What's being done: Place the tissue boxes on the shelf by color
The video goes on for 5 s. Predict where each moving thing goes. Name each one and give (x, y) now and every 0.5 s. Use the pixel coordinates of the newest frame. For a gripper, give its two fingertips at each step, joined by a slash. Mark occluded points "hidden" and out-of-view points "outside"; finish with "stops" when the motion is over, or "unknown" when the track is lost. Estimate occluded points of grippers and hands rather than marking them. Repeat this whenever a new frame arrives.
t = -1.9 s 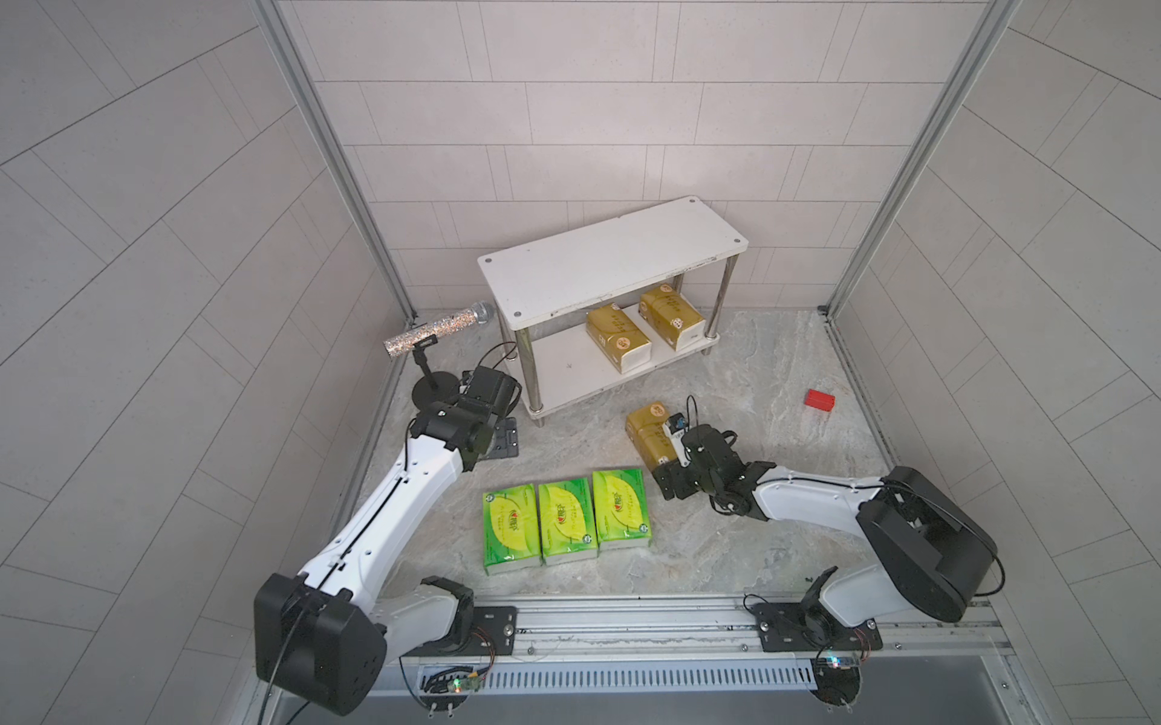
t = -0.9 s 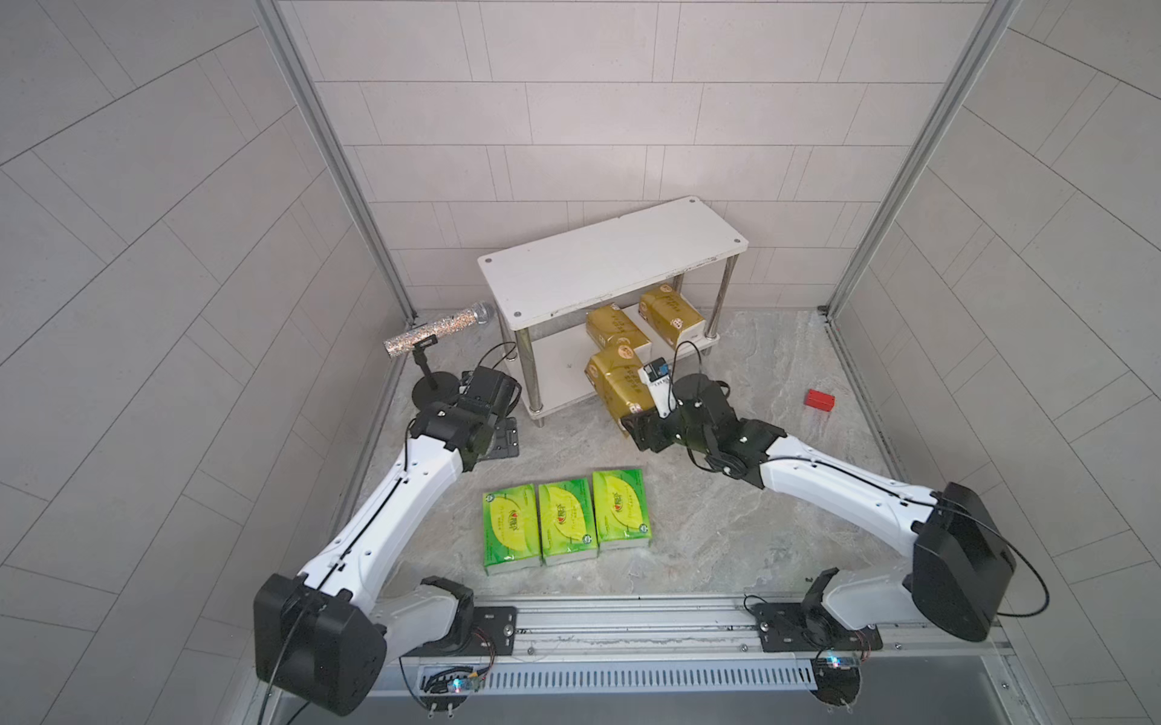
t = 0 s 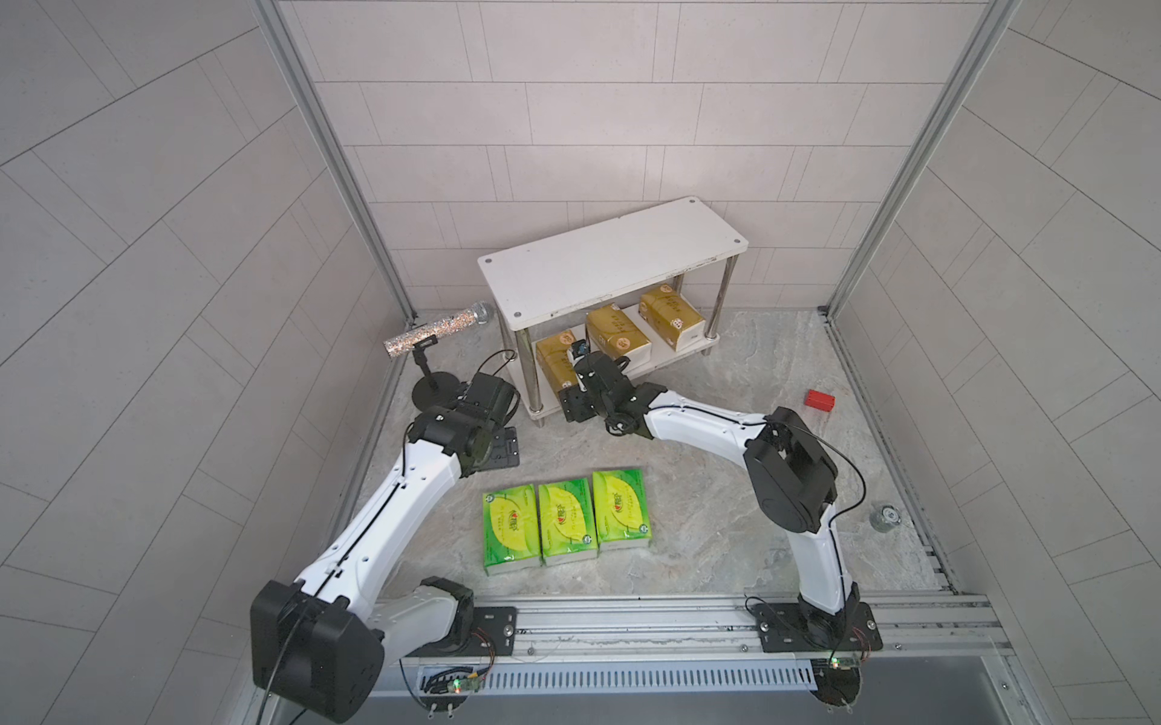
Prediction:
right gripper: (559, 395)/(571, 384) (551, 386)/(563, 377) (545, 380)/(558, 371) (543, 377)/(556, 369) (544, 376)/(557, 368) (544, 377)/(557, 369) (544, 379)/(557, 370) (547, 375)/(560, 368) (560, 379)/(571, 372) stops

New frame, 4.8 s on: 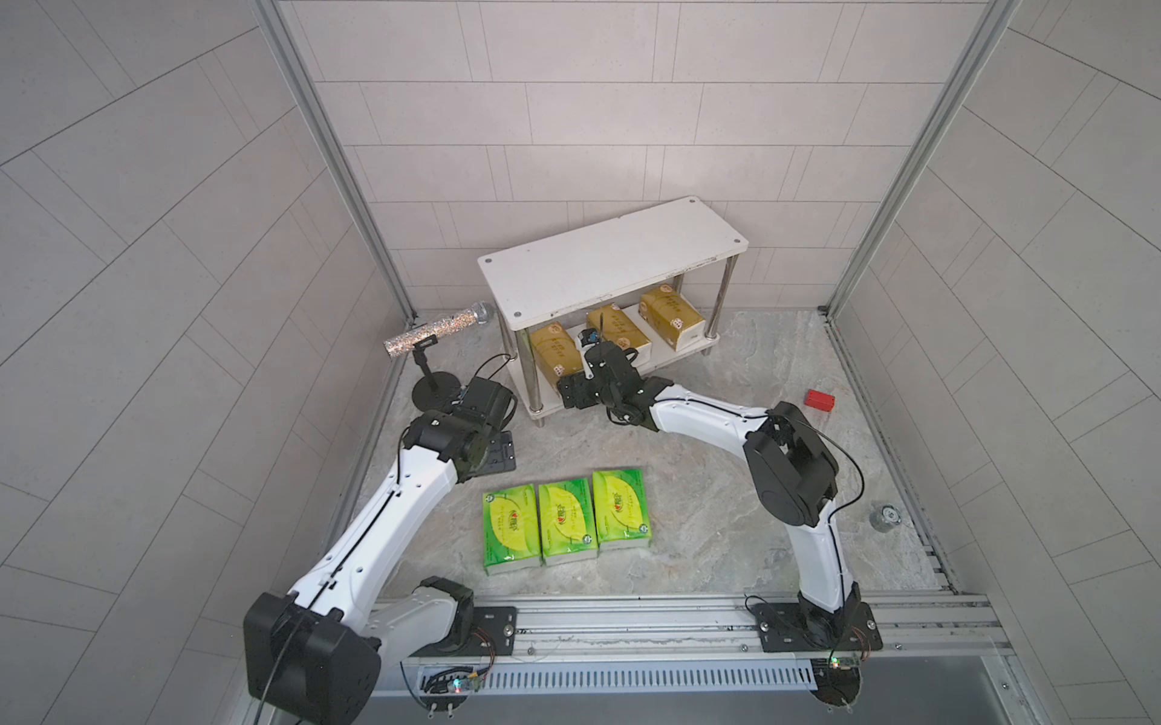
green tissue pack: (620, 507) (620, 507) (620, 507) (620, 507) (620, 507) (620, 508) (619, 508) (619, 509) (625, 503) (678, 458) (682, 455)
right gripper: (557, 381)/(570, 373) (560, 389)/(573, 381) (563, 385)/(576, 376) (560, 378)/(573, 371) (567, 387)/(579, 377) (594, 408)/(603, 397) (597, 454)/(605, 440) (600, 499)/(608, 483) (609, 495)/(614, 479) (664, 452)/(667, 436) (671, 476)/(671, 460)

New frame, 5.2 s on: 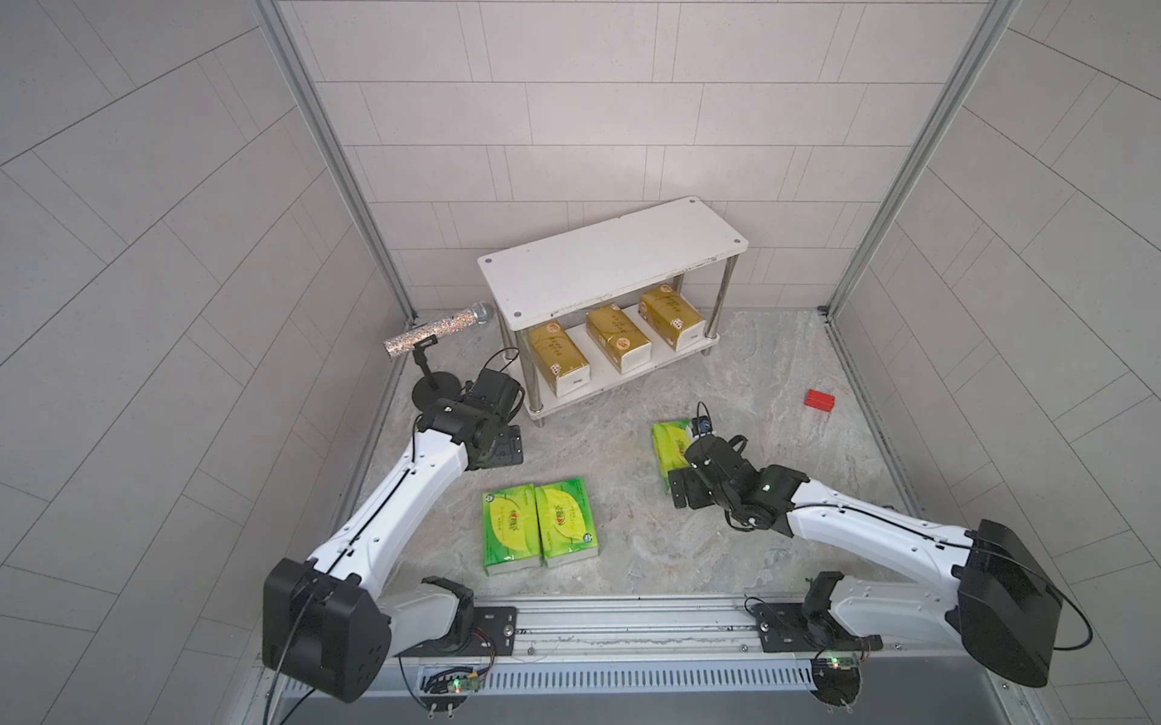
left gripper: (522, 462)/(521, 439) (522, 462)/(521, 439) (566, 494)/(572, 466) (580, 498)/(586, 469) (597, 496)/(604, 467) (630, 493)/(639, 466) (643, 488)/(653, 463) stops
right gripper: (673, 489)/(671, 473) (673, 486)/(671, 469) (684, 462)/(686, 445) (678, 462)/(685, 445) (672, 464)/(683, 446) (670, 461)/(684, 443) (675, 460)/(688, 442) (681, 459)/(693, 442) (677, 459)/(692, 442) (669, 459)/(687, 443) (665, 458)/(684, 444)

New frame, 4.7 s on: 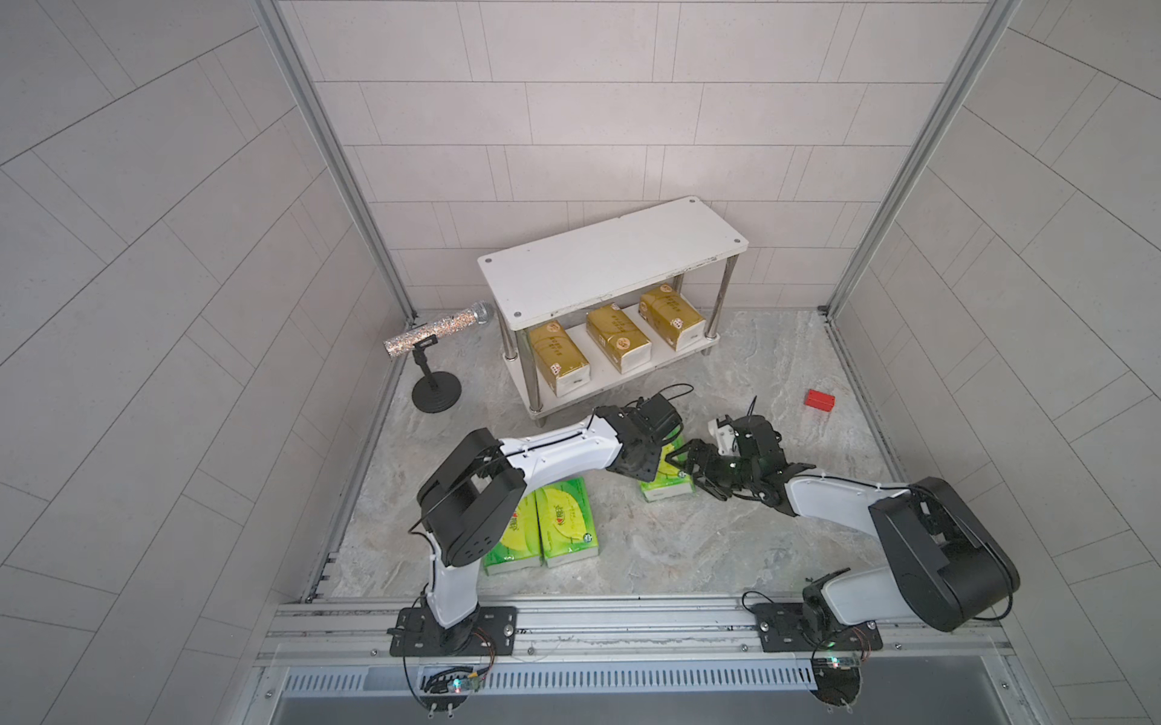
green tissue pack: (664, 462) (662, 461) (685, 410) (711, 341) (714, 261) (700, 230) (696, 225) (689, 228) stops
left gripper: (649, 482)/(660, 459) (648, 479)/(659, 456) (624, 467)/(633, 444) (598, 457)/(606, 433) (598, 465)/(605, 439) (598, 465)/(605, 440) (595, 463)/(602, 438) (592, 464)/(599, 439) (589, 468)/(595, 443) (584, 474)/(590, 449) (582, 477)/(588, 453)
right gripper: (666, 459)/(684, 444) (664, 457)/(684, 444) (687, 407)/(707, 403) (715, 340)/(733, 346) (721, 256)/(737, 267) (713, 214)/(727, 231) (714, 203)/(726, 223) (715, 216)/(726, 233) (713, 228)/(721, 246) (680, 245)/(686, 264) (649, 256)/(656, 273)

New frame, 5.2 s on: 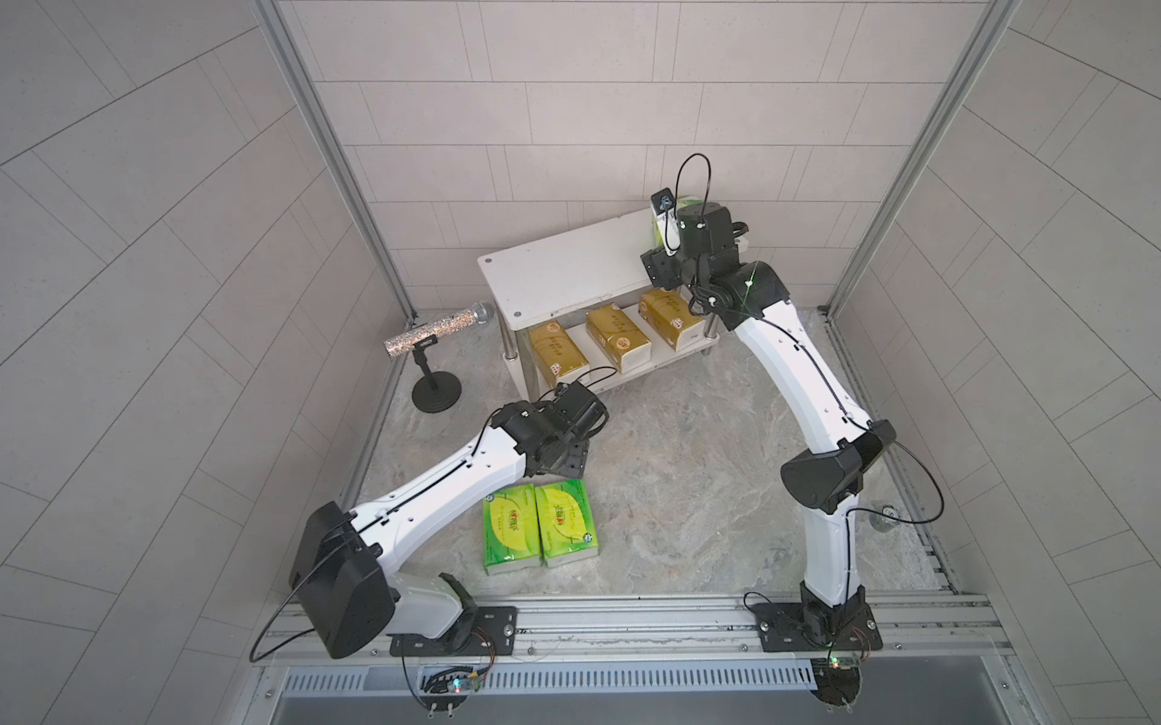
right gripper: (642, 256)/(651, 272) (673, 245)/(680, 263) (684, 241)/(692, 258) (686, 238)/(693, 254) (683, 236)/(691, 253) (680, 236)/(687, 252) (680, 237)/(687, 253) (693, 228)/(697, 246) (725, 258)/(728, 279) (722, 351)/(729, 368) (649, 434)/(664, 442)

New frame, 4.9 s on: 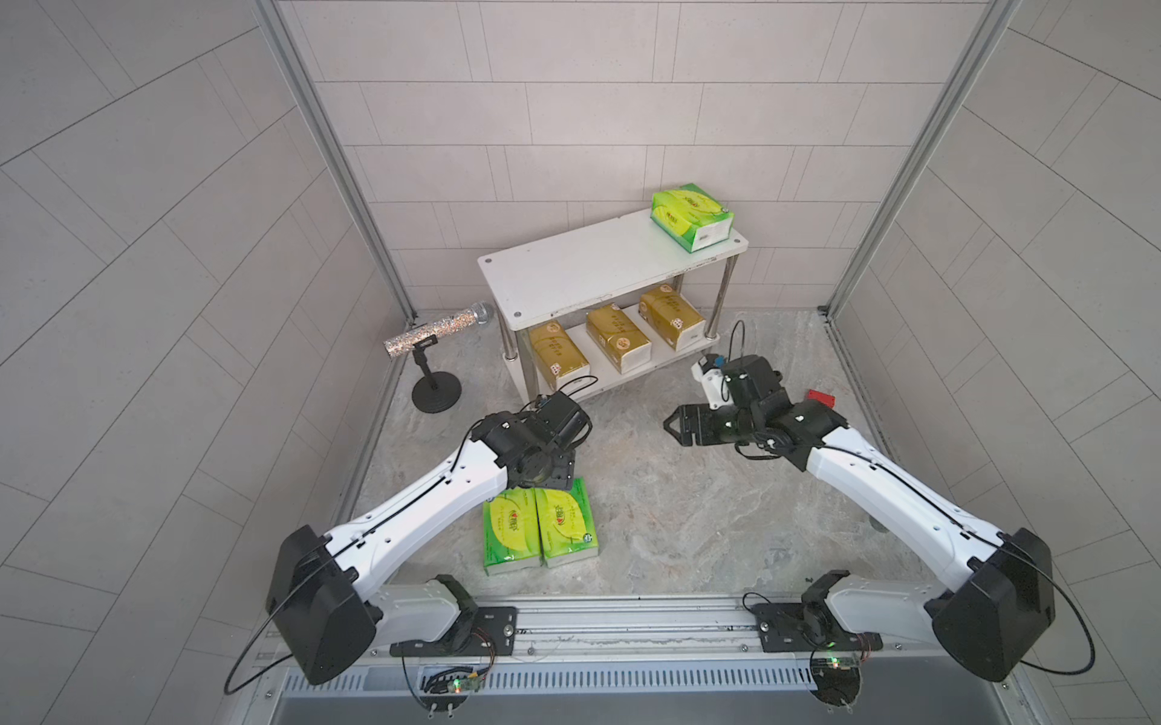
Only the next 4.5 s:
green tissue pack: (566, 520) (566, 520) (568, 518) (580, 506) (600, 493) stops
left gripper: (570, 489)/(575, 464) (560, 497)/(564, 471) (544, 505)/(548, 479) (541, 509)/(546, 484) (553, 500)/(557, 475) (559, 495)/(562, 469) (582, 505)/(587, 478) (606, 515)/(611, 488) (602, 518)/(607, 492) (596, 522)/(601, 497)
right gripper: (664, 424)/(678, 435) (595, 473)/(611, 469) (569, 509)/(582, 494) (584, 498)/(597, 480) (657, 457)/(668, 444) (617, 484)/(631, 488) (629, 476)/(641, 481) (640, 468)/(651, 475) (636, 476)/(648, 482) (618, 478)/(632, 480)

